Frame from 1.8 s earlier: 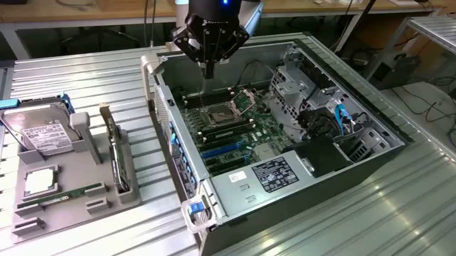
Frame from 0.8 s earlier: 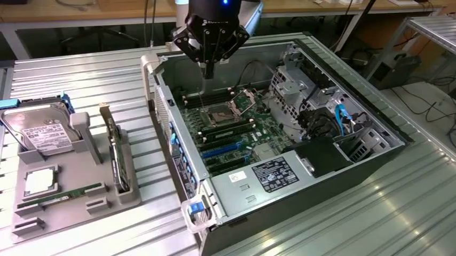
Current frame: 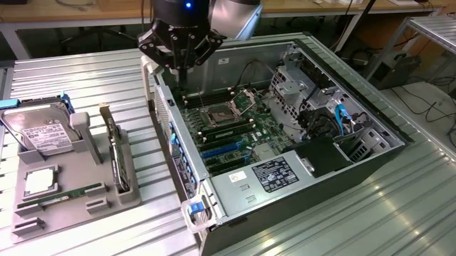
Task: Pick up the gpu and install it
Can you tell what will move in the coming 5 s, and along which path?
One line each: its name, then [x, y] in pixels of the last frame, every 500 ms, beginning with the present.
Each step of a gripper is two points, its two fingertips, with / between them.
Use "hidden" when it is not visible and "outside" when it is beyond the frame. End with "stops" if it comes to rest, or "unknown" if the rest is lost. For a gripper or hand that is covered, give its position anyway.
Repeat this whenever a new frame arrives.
gripper: [182, 84]/[182, 84] [169, 87]/[169, 87] [154, 91]/[153, 91] [133, 97]/[132, 97] [116, 105]/[115, 105] [100, 113]/[99, 113] [99, 114]/[98, 114] [99, 114]/[98, 114] [99, 114]/[98, 114] [105, 113]/[92, 115] [109, 118]/[92, 121]

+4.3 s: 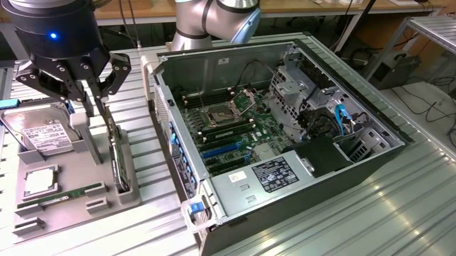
gripper: [100, 114]/[97, 114] [108, 114]/[90, 117] [110, 121]/[93, 124] [112, 125]/[95, 128] [113, 129]/[96, 132] [114, 132]/[98, 135] [116, 137]/[100, 140] [118, 141]/[102, 144] [118, 144]/[103, 147] [120, 149]/[105, 152] [122, 156]/[108, 159]

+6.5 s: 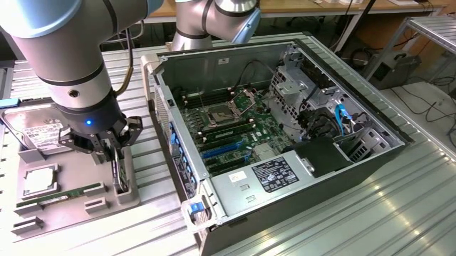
graphics card: [117, 154] [117, 154] [117, 154] [117, 154] [115, 152] [114, 150] [113, 148] [111, 145] [110, 139] [108, 132] [107, 126]
gripper: [120, 157]/[110, 159] [120, 158]/[111, 160] [120, 158]/[111, 160] [120, 158]/[111, 160] [119, 157]/[111, 159] [119, 154]/[110, 156] [117, 151]/[108, 153] [115, 145]/[106, 147] [113, 138]/[103, 140] [111, 129]/[100, 132] [111, 122]/[100, 125]

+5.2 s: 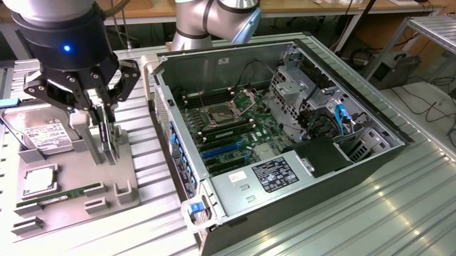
graphics card: [106, 124] [111, 117] [117, 111] [136, 106] [158, 101] [180, 97] [198, 96] [214, 98] [228, 98] [240, 99] [248, 98]
gripper: [111, 120]/[100, 122] [113, 113]/[101, 116] [121, 104]/[108, 106] [141, 91]/[129, 94] [160, 88]/[148, 90] [180, 85]/[169, 87] [200, 82]/[189, 84] [215, 85]/[205, 86] [228, 86]/[218, 88] [240, 87]/[231, 89] [248, 87]/[240, 88]

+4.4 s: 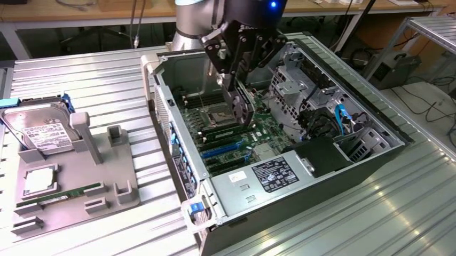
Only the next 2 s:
graphics card: [238, 99] [247, 98] [255, 97] [260, 97] [261, 97]
gripper: [238, 87]/[229, 89] [247, 87]/[238, 88] [255, 86]/[247, 88] [263, 87]/[255, 89] [263, 88]/[256, 89]

